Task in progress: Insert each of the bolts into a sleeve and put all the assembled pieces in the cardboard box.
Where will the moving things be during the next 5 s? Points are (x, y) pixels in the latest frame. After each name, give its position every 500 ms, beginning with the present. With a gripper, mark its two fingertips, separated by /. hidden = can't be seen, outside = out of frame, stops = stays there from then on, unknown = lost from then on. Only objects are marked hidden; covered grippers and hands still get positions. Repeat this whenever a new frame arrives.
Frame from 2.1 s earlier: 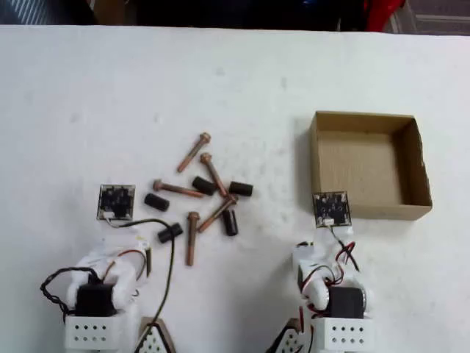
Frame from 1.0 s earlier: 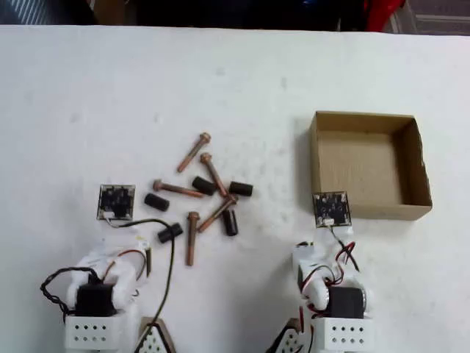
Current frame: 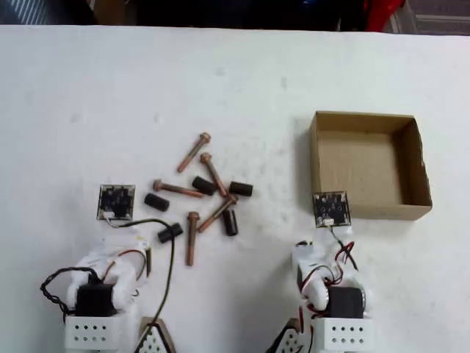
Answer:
right gripper: (316, 240)/(322, 240) (305, 224)/(311, 222) (322, 220)/(329, 217) (304, 196)/(316, 190) (281, 187)/(296, 179) (261, 191)/(275, 181) (240, 195)/(253, 183) (238, 196)/(251, 183) (237, 198)/(249, 183) (236, 196)/(247, 184) (238, 193)/(246, 184)

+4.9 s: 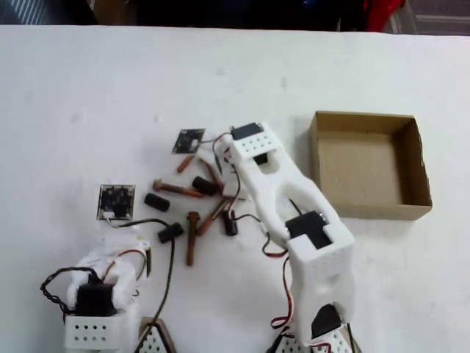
black sleeve: hidden hidden (262, 188) (268, 187) (273, 187) (279, 186) (279, 192) (283, 195) (289, 194) stops
left gripper: (126, 235)/(132, 235) (126, 235)/(132, 235) (126, 235)/(132, 235) (126, 235)/(132, 235) (126, 235)/(132, 235) (126, 235)/(132, 235) (120, 230)/(126, 230) (98, 208)/(104, 208) (88, 195)/(94, 196) (113, 186)/(119, 187) (156, 174)/(162, 176)
right gripper: (236, 194)/(244, 185) (248, 190)/(256, 181) (262, 193)/(270, 184) (268, 193)/(275, 183) (272, 193)/(281, 184) (277, 193)/(287, 184) (277, 199)/(287, 191) (279, 200)/(290, 193) (284, 198)/(296, 192) (283, 196)/(296, 191) (280, 196)/(293, 191)

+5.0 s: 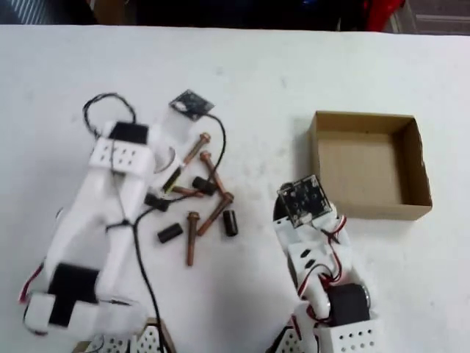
black sleeve: (287, 192) (287, 194) (287, 196) (286, 196) (285, 197) (274, 202) (262, 200) (251, 194) (239, 188) (228, 195) (217, 199)
copper bolt: (194, 152) (194, 152) (194, 152) (194, 152) (194, 152) (193, 151) (183, 156) (168, 166) (152, 175) (140, 177) hidden
left gripper: (156, 174)/(162, 176) (170, 154)/(185, 163) (183, 145)/(201, 154) (186, 145)/(203, 153) (192, 147)/(202, 152) (192, 146)/(200, 151) (182, 151)/(190, 155) (167, 160)/(175, 164) (151, 169)/(159, 173) (140, 166)/(148, 169) (134, 161)/(143, 163)
right gripper: (280, 196)/(293, 191) (280, 199)/(293, 194) (279, 200)/(293, 195) (279, 201)/(292, 196) (278, 201)/(291, 196) (267, 206)/(280, 200) (255, 204)/(268, 196) (243, 196)/(257, 188) (231, 189)/(245, 179) (218, 195)/(233, 185) (207, 200)/(222, 190)

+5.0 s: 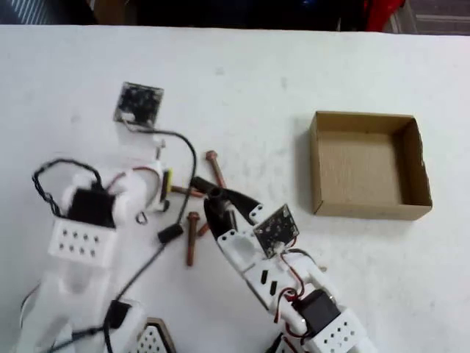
black sleeve: (217, 199) (219, 195) (222, 190) stops
copper bolt: hidden hidden (189, 134) (193, 142) (198, 148) (198, 150) (203, 154) (211, 157) (212, 158) (215, 167) (218, 175)
left gripper: (134, 161)/(143, 163) (157, 147)/(168, 149) (180, 133)/(193, 135) (189, 140)/(203, 141) (193, 146)/(208, 148) (194, 148)/(208, 150) (199, 153)/(212, 155) (206, 155)/(219, 158) (207, 155)/(220, 157) (211, 165)/(224, 167) (213, 173)/(227, 175)
right gripper: (207, 200)/(222, 190) (210, 196)/(226, 186) (212, 192)/(229, 182) stops

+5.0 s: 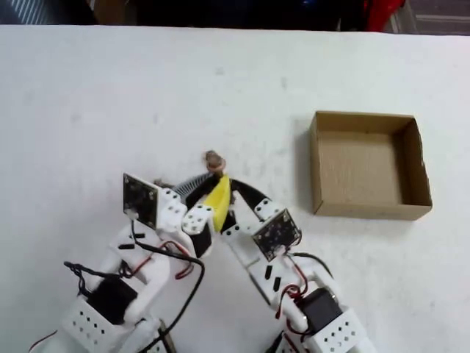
black sleeve: (222, 189) (222, 189) (243, 187) (264, 186) (292, 181) (317, 155) (347, 126) hidden hidden hidden hidden
copper bolt: (218, 175) (220, 182) (241, 182) (263, 182) (292, 179) (317, 153) (347, 133) (347, 155) hidden hidden (327, 171)
left gripper: (213, 173)/(227, 175) (210, 172)/(245, 182) (183, 172)/(213, 178) (157, 171)/(180, 173) (137, 179)/(141, 179) (135, 191)/(139, 191) (127, 197)/(132, 196) (113, 202)/(117, 202) (104, 206)/(109, 205) (104, 206)/(109, 205) (100, 208)/(104, 207)
right gripper: (214, 190)/(231, 181) (214, 190)/(230, 181) (234, 186)/(251, 179) (254, 183)/(272, 177) (282, 176)/(301, 171) (307, 152)/(325, 148) (339, 134)/(355, 131) (340, 151)/(354, 149) (335, 161)/(357, 158) (319, 152)/(344, 146) (258, 156)/(280, 145)

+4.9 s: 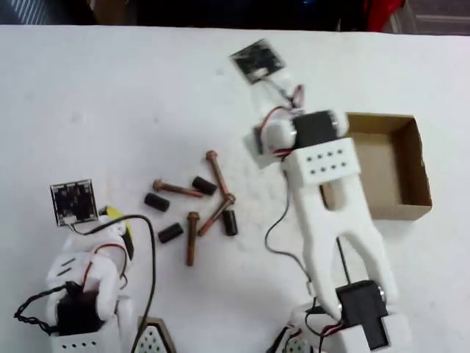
black sleeve: (204, 186) (204, 186) (204, 186) hidden hidden hidden hidden hidden (250, 154) (265, 180) (281, 185)
left gripper: (104, 207)/(109, 206) (83, 214)/(87, 213) (83, 214)/(87, 213) (83, 214)/(87, 213) (83, 214)/(87, 213) (83, 214)/(87, 213) (83, 214)/(87, 213) (83, 214)/(87, 213) (93, 218)/(98, 216) (103, 212)/(108, 212) (117, 204)/(122, 204)
right gripper: (269, 149)/(293, 138) (213, 187)/(230, 171) (202, 192)/(217, 175) (201, 193)/(216, 176) (204, 192)/(215, 179) (207, 188)/(216, 179) (206, 176)/(215, 167) (204, 165)/(214, 155) (238, 162)/(250, 152) (259, 186)/(273, 177) (274, 190)/(289, 183)

